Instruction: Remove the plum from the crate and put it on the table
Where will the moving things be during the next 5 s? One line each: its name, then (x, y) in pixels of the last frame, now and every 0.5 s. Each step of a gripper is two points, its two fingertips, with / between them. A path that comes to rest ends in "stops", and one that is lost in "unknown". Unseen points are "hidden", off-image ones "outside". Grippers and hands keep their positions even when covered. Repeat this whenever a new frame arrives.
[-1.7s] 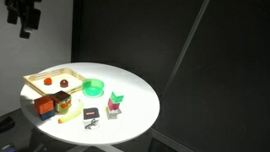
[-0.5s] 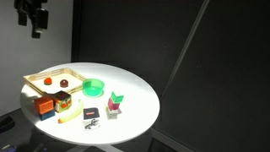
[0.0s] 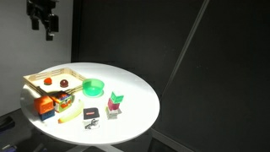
gripper: (48, 41)/(35, 31) (56, 45)/(43, 37) (60, 52)/(47, 45) (65, 58)/(51, 53) (66, 62)/(52, 58) (66, 62)/(52, 58) (67, 64)/(54, 60) (67, 69)/(53, 65) (67, 72)/(54, 69) (69, 75)/(56, 72) (69, 78)/(56, 75)

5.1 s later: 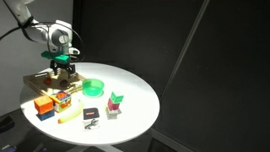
dark purple plum: (64, 83) (64, 83) (64, 83) (64, 83) (64, 83) (64, 82) (64, 79) (64, 75) (63, 72) (64, 70) (69, 71)
gripper: (69, 79)/(56, 76) (69, 81)/(56, 78) (70, 84)/(57, 81) (71, 84)/(59, 81) (70, 84)/(58, 82) (68, 85)/(61, 84) (68, 83)/(61, 81) (68, 78)/(61, 76) (68, 75)/(61, 72) (67, 73)/(61, 70) (71, 73)/(66, 70)

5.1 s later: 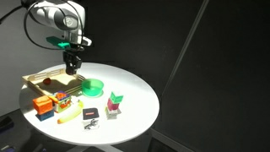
dark purple plum: (70, 71) (80, 75) (85, 81) (87, 88) (88, 89) (90, 92) (91, 95) (93, 98) (95, 101) (94, 102) (93, 103)
gripper: (74, 74)/(69, 70) (84, 77)/(79, 74) (88, 84)/(84, 80) (91, 91)/(86, 87) (91, 91)/(87, 87) (91, 93)/(87, 89) (94, 97)/(90, 93) (97, 101)/(93, 96) (99, 104)/(95, 99) (97, 106)/(93, 101) (97, 108)/(92, 102)

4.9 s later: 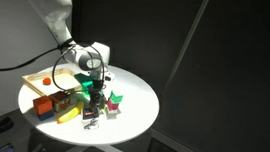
gripper: (97, 107)/(92, 102) (98, 107)/(91, 100) (98, 103)/(90, 96) (96, 97)/(88, 91) (92, 90)/(82, 84) (85, 86)/(74, 79) (78, 84)/(67, 78) (75, 81)/(64, 75) (73, 76)/(60, 70) (66, 70)/(53, 64) (58, 65)/(45, 60)

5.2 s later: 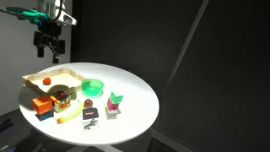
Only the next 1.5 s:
gripper: (56, 64)/(42, 58) (51, 59)/(37, 53) stops

